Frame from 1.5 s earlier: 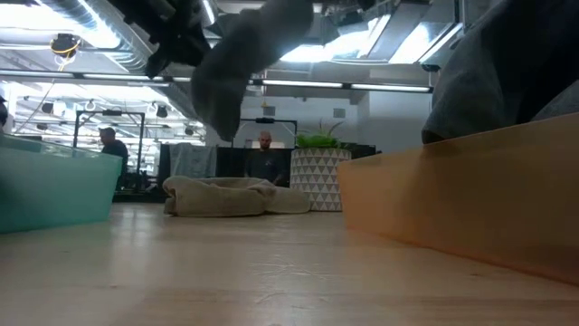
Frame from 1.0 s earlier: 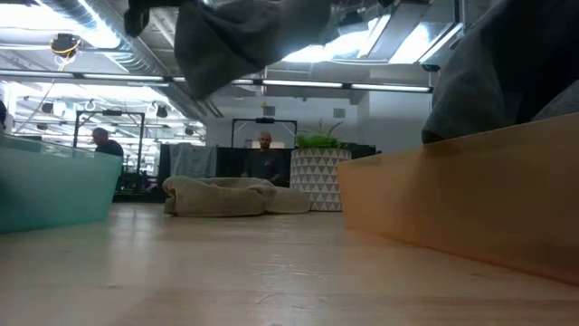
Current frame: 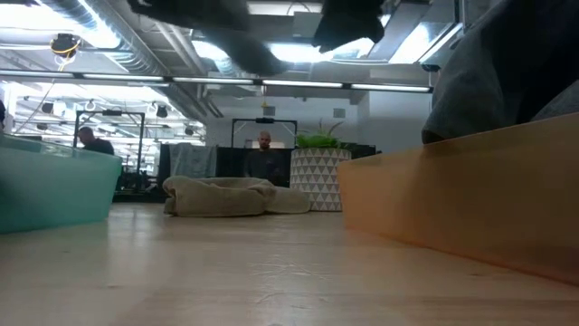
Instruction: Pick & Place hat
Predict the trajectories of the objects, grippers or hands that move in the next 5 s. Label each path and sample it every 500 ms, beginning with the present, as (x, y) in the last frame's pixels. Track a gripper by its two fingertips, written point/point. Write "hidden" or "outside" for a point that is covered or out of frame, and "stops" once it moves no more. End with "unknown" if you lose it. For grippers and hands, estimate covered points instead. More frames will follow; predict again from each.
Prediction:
grey baseball cap: (210, 13) (223, 17) (235, 22) (240, 24) (248, 27) (242, 41) (242, 65) (244, 72) (244, 62) (231, 56) (226, 56)
robot's left gripper: outside outside outside outside outside outside outside outside (235, 25)/(231, 15) (240, 9)/(240, 8) (237, 12)/(237, 11)
robot's right gripper: (312, 46)/(318, 52) outside/(288, 4) outside outside outside outside (264, 9)/(264, 9) (261, 11)/(262, 12) outside outside outside/(285, 5)

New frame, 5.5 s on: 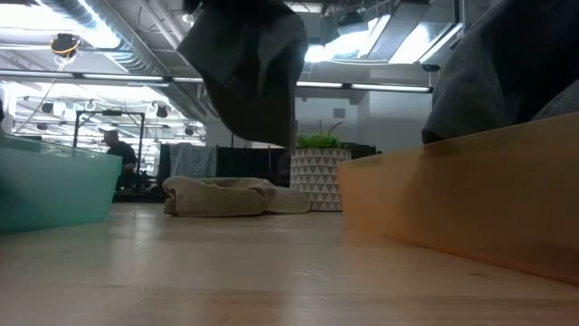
grey baseball cap: (246, 65) (261, 68) (281, 59) (320, 50) (373, 52) (426, 54) (482, 58) (471, 59) (444, 64) (428, 80) (422, 91)
robot's left gripper: (258, 23)/(258, 23) (272, 21)/(272, 20) (274, 19)/(275, 18) outside outside outside outside outside outside outside outside
robot's right gripper: outside (275, 2)/(286, 7) (286, 13)/(287, 13) outside (414, 6)/(414, 6) outside outside outside outside (439, 26)/(438, 25) (426, 46)/(424, 45)

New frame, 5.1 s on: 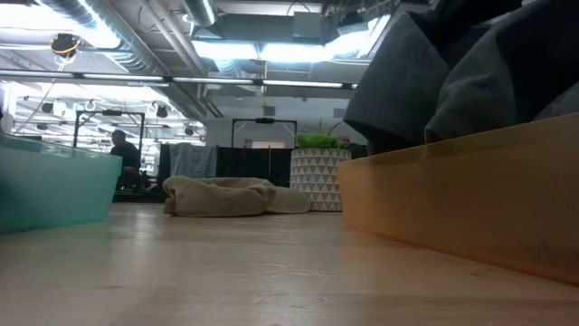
grey baseball cap: (421, 92) (433, 88) (445, 84) (457, 80) (489, 81) (502, 80) (505, 81) (520, 91) (538, 112) (538, 107) (538, 102)
dark grey cap: (514, 88) (517, 92) (521, 96) (525, 100) (538, 104) (550, 105) (551, 107) (554, 113) hidden hidden hidden
orange plastic bin: (470, 197) (470, 197) (470, 197) (470, 197) (475, 197) (481, 197) (481, 197) (483, 198) (492, 198) stops
robot's right gripper: (424, 43)/(422, 42) (496, 30)/(493, 30) outside (543, 15)/(522, 33) outside outside outside (491, 106)/(491, 107) (531, 174)/(530, 174) (476, 103)/(475, 104) (441, 62)/(436, 70)

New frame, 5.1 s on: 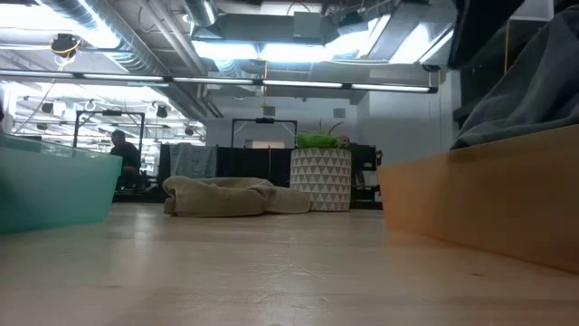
beige baseball cap: (232, 197) (232, 197) (232, 197) (232, 197) (232, 198) (233, 192) (231, 156) (229, 120) (224, 87) (210, 67) (195, 47)
robot's left gripper: (261, 3)/outside (253, 68)/(252, 68) (251, 128)/(246, 132) (228, 167)/(212, 173) (219, 199)/(203, 204) (215, 213)/(210, 215) (232, 150)/(231, 151) (227, 61)/(227, 63) (233, 37)/(234, 39) (232, 14)/(233, 15) outside
robot's right gripper: (459, 66)/(451, 70) (437, 38)/(436, 39) (463, 61)/(462, 61) (503, 36)/(493, 42) (503, 23)/(492, 34) (500, 19)/(490, 32) (482, 15)/(475, 25) outside/(413, 12) outside/(353, 6) (368, 27)/(379, 34) (370, 25)/(382, 33)

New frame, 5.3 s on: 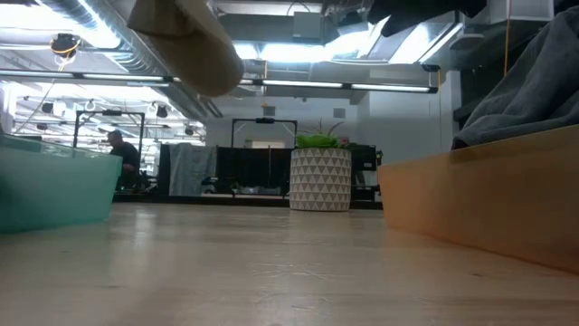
beige baseball cap: (186, 34) (80, 58) (47, 77) (34, 87) (20, 97) (9, 107) (16, 98) stops
robot's left gripper: outside outside outside outside (16, 35)/(11, 33) outside outside outside outside outside outside
robot's right gripper: (370, 24)/(382, 35) (352, 4)/(366, 22) outside/(354, 19) outside/(346, 19) (327, 5)/(342, 24) (323, 2)/(339, 21) (325, 3)/(338, 22) outside/(341, 19) outside outside outside

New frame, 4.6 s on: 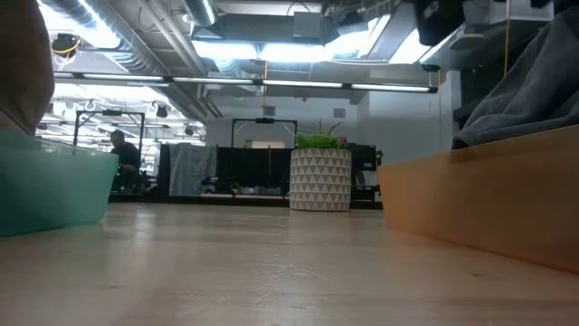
robot's left gripper: outside outside outside outside (212, 13)/outside (188, 38)/(176, 16) (175, 49)/(163, 29) (167, 74)/(159, 58) (161, 98)/(155, 84) stops
robot's right gripper: outside outside (482, 21)/(459, 32) (452, 102)/(440, 107) (442, 129)/(437, 131) (440, 130)/(436, 133) (444, 131)/(438, 137) (445, 133)/(439, 139) (448, 137)/(441, 144) (444, 139)/(439, 144) (443, 138)/(439, 143)

